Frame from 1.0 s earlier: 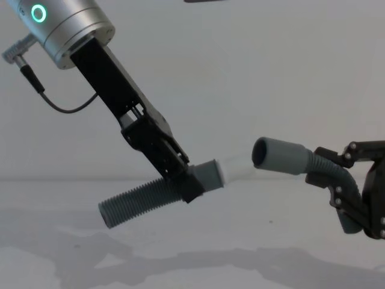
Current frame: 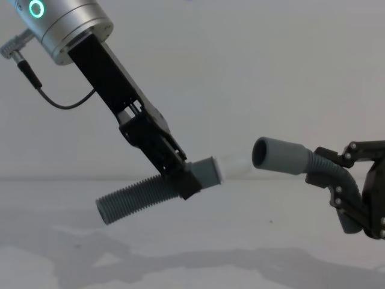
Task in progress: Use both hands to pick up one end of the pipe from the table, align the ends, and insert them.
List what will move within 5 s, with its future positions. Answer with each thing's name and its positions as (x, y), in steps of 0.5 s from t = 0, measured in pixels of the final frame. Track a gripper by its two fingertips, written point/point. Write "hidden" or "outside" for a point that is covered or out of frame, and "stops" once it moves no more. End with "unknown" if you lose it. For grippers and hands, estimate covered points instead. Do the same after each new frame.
gray corrugated pipe with white connector: (176, 184) (179, 177) (181, 172) (176, 173) (168, 175) (161, 178) (167, 182) (179, 185) (190, 190) (196, 192) (197, 195)
gray corrugated pipe with gray socket: (315, 172) (308, 174) (306, 166) (320, 152) (343, 155) (368, 162) (379, 177) (376, 190) (366, 193) (358, 200) (353, 200)
robot's left gripper: (194, 187)/(193, 194) (196, 178)/(196, 185) (200, 171)/(200, 179) (195, 172)/(195, 181) (187, 175)/(186, 183) (181, 179)/(179, 188) (185, 183)/(183, 193) (198, 186)/(196, 196) (209, 192)/(207, 202) (216, 194)/(214, 205) (217, 197)/(215, 208)
robot's right gripper: (311, 170)/(316, 154) (298, 185)/(303, 170) (297, 162)/(303, 150) (309, 138)/(315, 129) (337, 148)/(340, 139) (365, 159)/(365, 148) (380, 176)/(378, 162) (380, 190)/(376, 175) (369, 192)/(365, 178) (358, 202)/(355, 188) (350, 201)/(348, 188)

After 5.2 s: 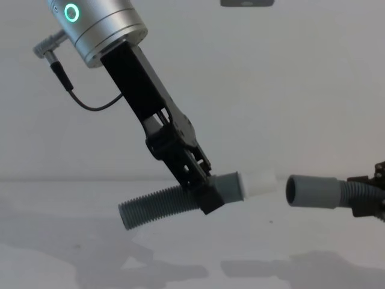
gray corrugated pipe with gray socket: (351, 200) (354, 198) (355, 196) (351, 193) (345, 188) (341, 187) (339, 189) (338, 192) (336, 193) stops
robot's right gripper: (350, 200)/(348, 187) (355, 199)/(352, 186) (354, 196)/(352, 183) (350, 192)/(348, 179) (345, 187)/(343, 174) (340, 186)/(337, 173) (336, 193)/(334, 179) stops

